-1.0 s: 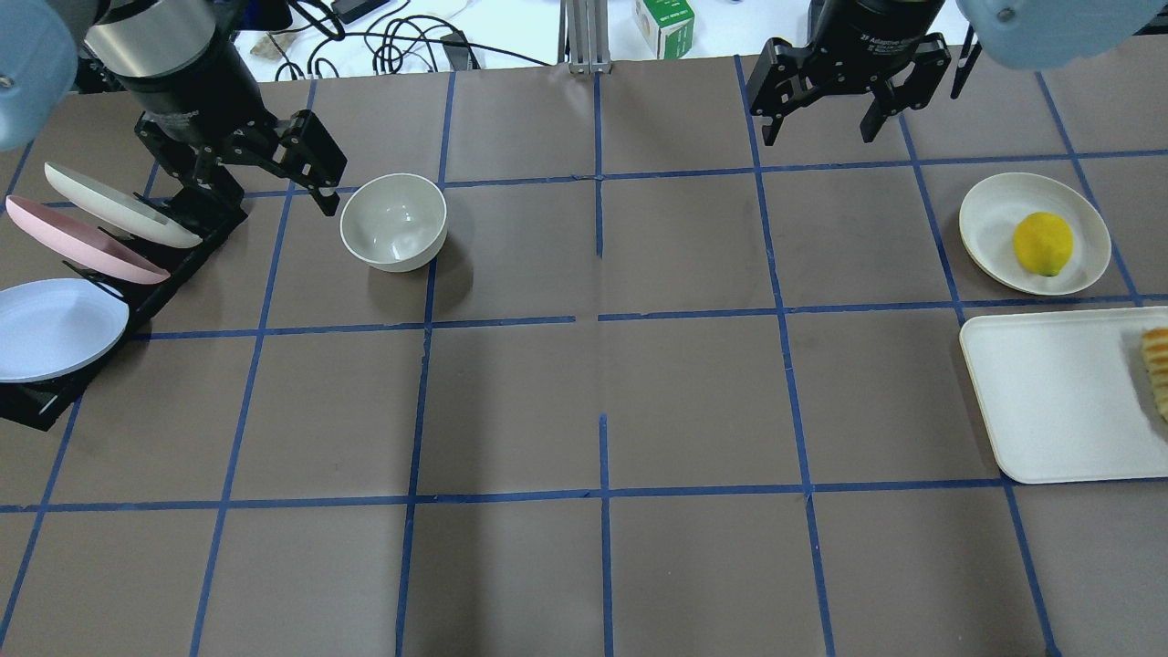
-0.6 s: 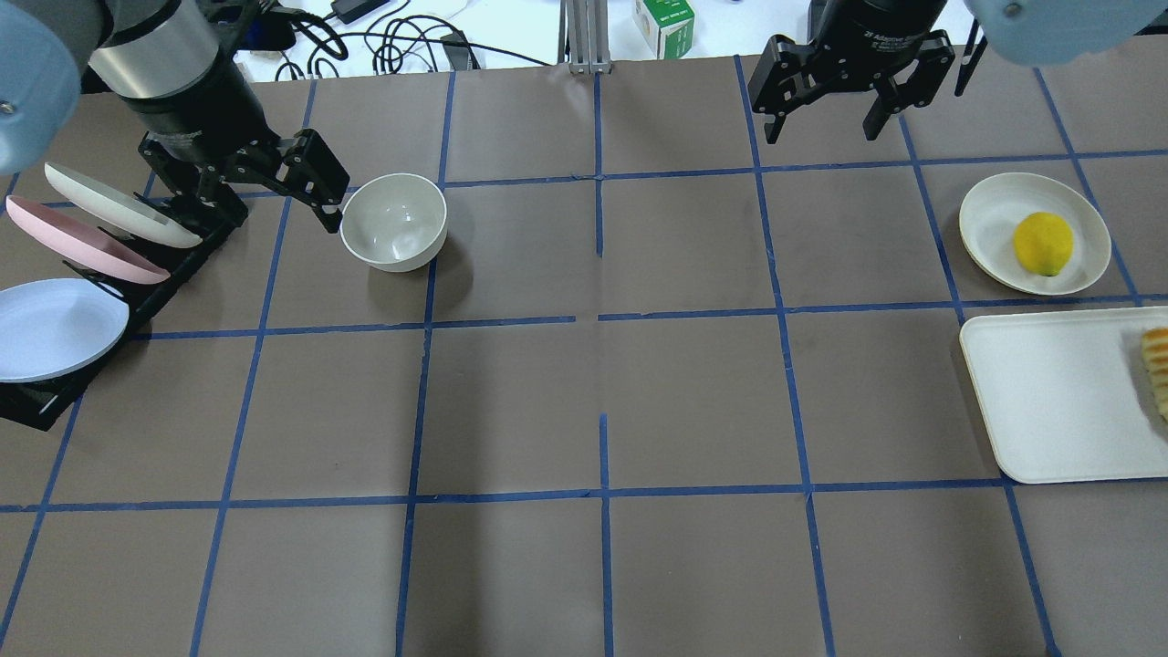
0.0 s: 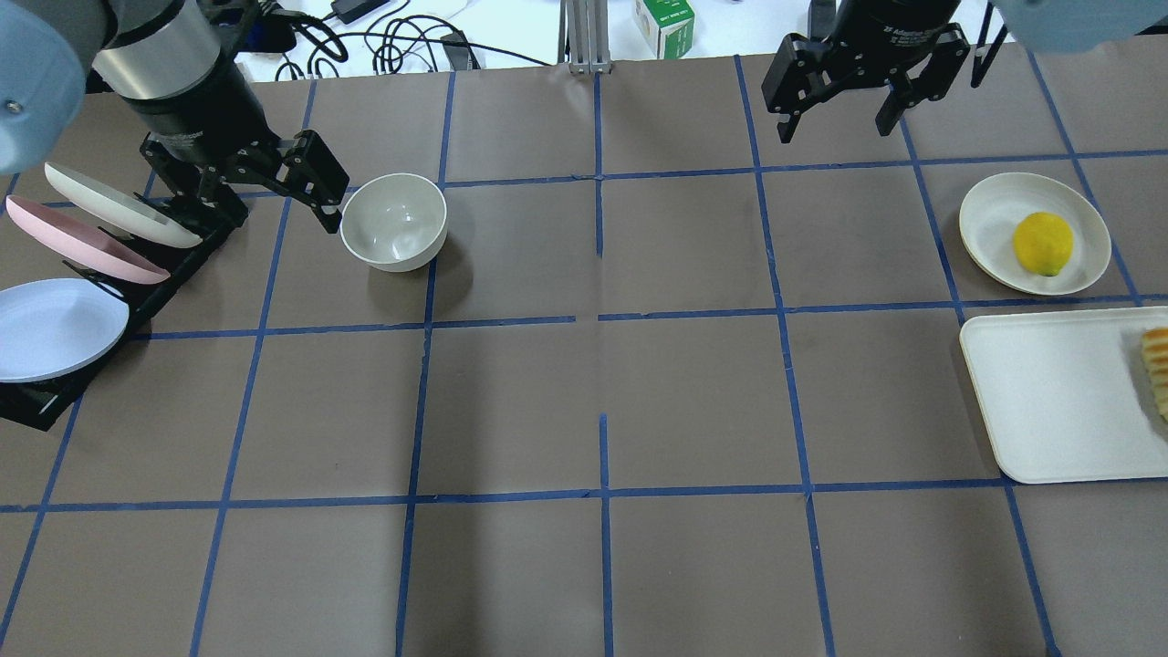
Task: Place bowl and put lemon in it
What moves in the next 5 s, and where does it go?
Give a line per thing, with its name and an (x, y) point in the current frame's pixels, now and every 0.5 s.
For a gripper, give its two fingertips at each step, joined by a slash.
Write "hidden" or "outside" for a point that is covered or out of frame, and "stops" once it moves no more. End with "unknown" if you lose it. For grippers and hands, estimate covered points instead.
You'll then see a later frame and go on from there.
white bowl: (394, 223) (394, 223) (394, 223) (394, 223) (394, 223) (394, 222) (395, 217) (413, 199) (506, 199) (580, 224) (590, 251)
yellow lemon: (1042, 243) (1042, 243) (1042, 243) (1042, 243) (1042, 243) (1044, 242) (1084, 222) (1137, 202) (1156, 190) (1081, 187) (948, 188)
robot's left gripper: (248, 221)/(334, 226) (244, 212)/(329, 216) (249, 197)/(331, 199) (282, 189)/(353, 190) (283, 207)/(346, 205) (307, 232)/(364, 230) (342, 230)/(362, 229) (362, 208)/(362, 208) (451, 195)/(451, 195) (542, 245)/(542, 245) (546, 280)/(546, 280)
robot's right gripper: (787, 136)/(878, 130) (943, 132)/(1026, 126) (1053, 157)/(1130, 147) (1027, 188)/(1095, 179) (1008, 230)/(1071, 222) (1009, 244)/(1063, 236) (1036, 231)/(1077, 225) (1104, 200)/(1154, 192) (1152, 197)/outside (1045, 176)/(1102, 167) (905, 176)/(964, 170)

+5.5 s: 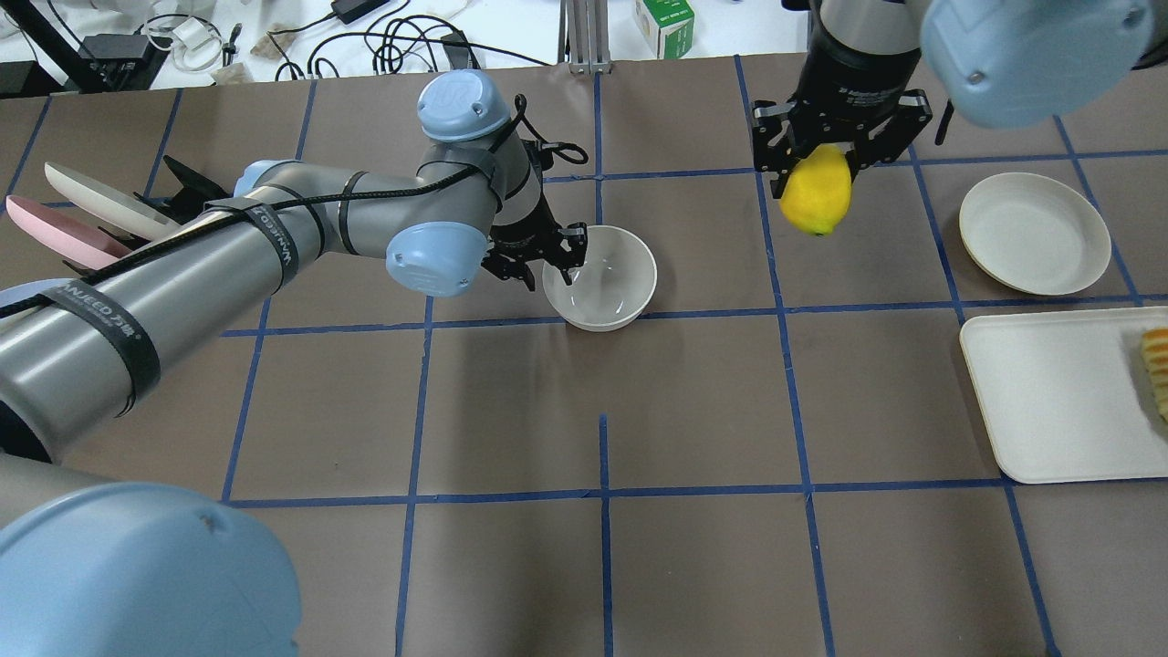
yellow lemon: (816, 190) (743, 207) (671, 224) (618, 254) (606, 276) (597, 287) stops
robot's left gripper: (541, 284)/(563, 280) (449, 228)/(514, 220) (328, 180)/(405, 181) (300, 168)/(379, 173) (322, 159)/(404, 160) (312, 182)/(399, 180) (294, 214)/(383, 211) (294, 234)/(383, 231) stops
robot's right gripper: (782, 191)/(839, 188) (753, 197)/(810, 193) (667, 215)/(717, 209) (595, 252)/(637, 247) (583, 279)/(622, 274) (573, 279)/(631, 270) (588, 239)/(663, 227) (657, 223)/(747, 212) (723, 204)/(818, 194) (773, 205)/(868, 197) (766, 202)/(861, 197)

